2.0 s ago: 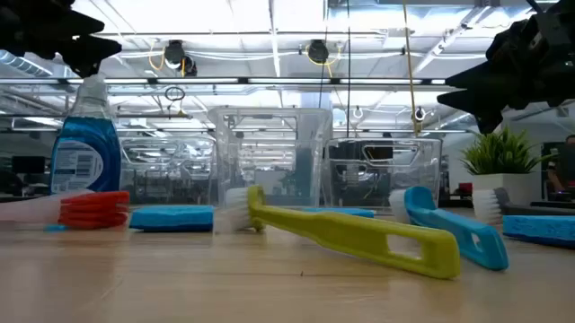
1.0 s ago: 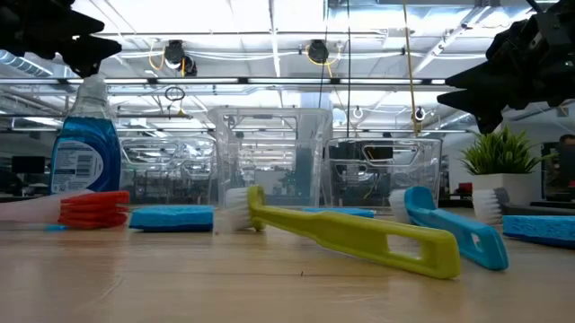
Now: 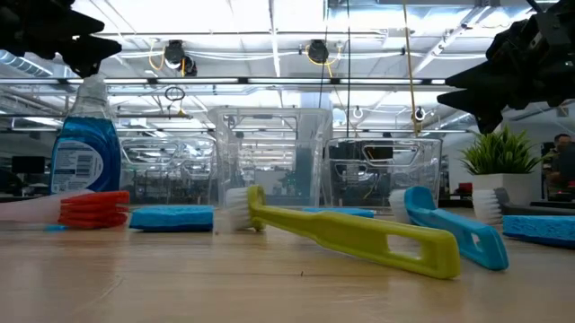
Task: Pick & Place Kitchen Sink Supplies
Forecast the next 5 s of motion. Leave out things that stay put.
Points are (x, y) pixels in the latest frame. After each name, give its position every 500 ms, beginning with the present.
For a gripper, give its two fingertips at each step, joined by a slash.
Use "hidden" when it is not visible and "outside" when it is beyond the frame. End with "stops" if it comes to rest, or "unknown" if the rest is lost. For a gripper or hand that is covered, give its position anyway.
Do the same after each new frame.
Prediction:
robot's right gripper: (447, 97)/(442, 110) (444, 73)/(438, 90) (445, 60)/(438, 77) outside outside/(537, 11) outside outside outside outside outside outside

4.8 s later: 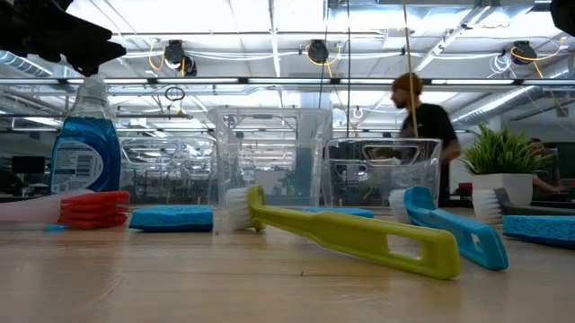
robot's right gripper: outside outside outside outside outside outside outside outside outside outside (568, 16)/(567, 50)

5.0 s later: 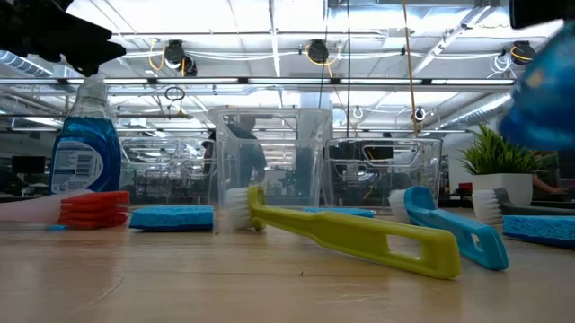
blue dish soap bottle: (553, 90) (499, 22) (449, 19) (419, 35) (406, 61) (400, 81) (393, 103) (385, 125) (382, 145) (382, 159) (382, 165)
robot's right gripper: (568, 16)/(567, 50) outside outside (427, 8)/(427, 26) (412, 32)/(417, 46) (405, 59)/(414, 70) (389, 97)/(400, 106) (380, 114)/(392, 120) (374, 132)/(386, 136) (373, 141)/(385, 145) (374, 147)/(385, 150)

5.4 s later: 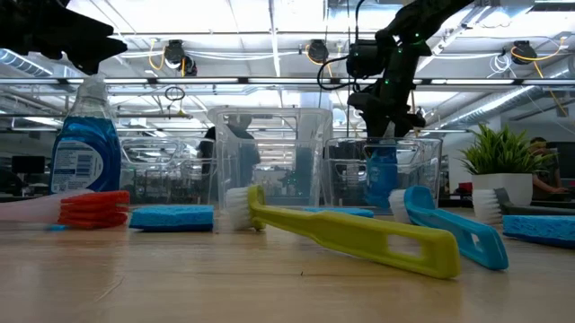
robot's left gripper: (127, 47)/(112, 33) (130, 51)/(118, 37) (130, 51)/(118, 38) (130, 51)/(118, 37) (130, 51)/(118, 37) (130, 51)/(118, 37) (130, 51)/(118, 37) (130, 52)/(118, 37) (132, 46)/(123, 31) (133, 55)/(118, 33) (101, 69)/(87, 41)
robot's right gripper: (373, 152)/(384, 155) (366, 150)/(380, 154) (368, 138)/(382, 143) (377, 96)/(390, 104) (396, 52)/(404, 67) (430, 12)/(432, 33) outside/(453, 17) (455, 13)/(446, 41) (461, 18)/(450, 48) stops

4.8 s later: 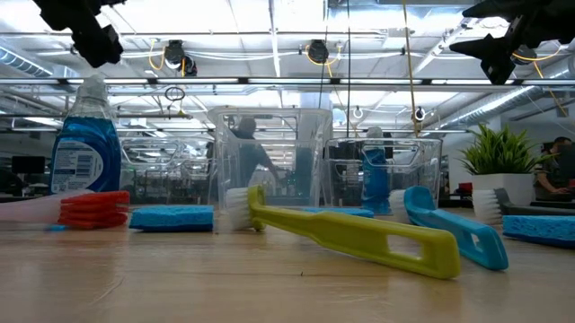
blue dish soap bottle with barcode label: (87, 154) (87, 154) (87, 154) (88, 154) (94, 155) (98, 155) stops
robot's left gripper: (117, 63)/(101, 40) (100, 72)/(88, 44) (108, 77)/(96, 54) (105, 90)/(89, 71) (108, 108)/(93, 90) (106, 112)/(93, 95) (115, 106)/(104, 87) (117, 123)/(104, 95) (117, 126)/(105, 91) (120, 124)/(111, 88) (123, 135)/(115, 105)

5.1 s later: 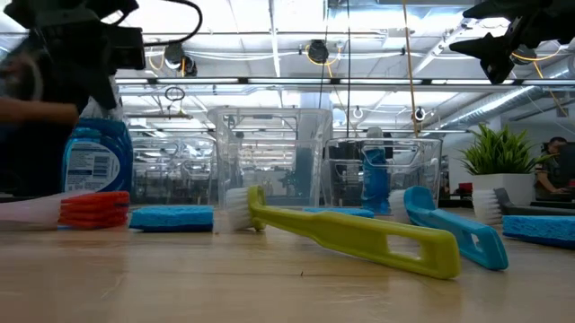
blue dish soap bottle with barcode label: (99, 155) (99, 155) (99, 155) (99, 155) (99, 155) (99, 155) (99, 155) (99, 154) (97, 151) (156, 75) (216, 0)
robot's left gripper: (122, 141)/(114, 111) (112, 146)/(104, 109) (113, 146)/(107, 109) (117, 146)/(107, 112) (120, 146)/(110, 115) (118, 146)/(111, 114) (121, 145)/(115, 122) (118, 139)/(114, 127) (118, 138)/(114, 125) (162, 57)/(159, 36) outside

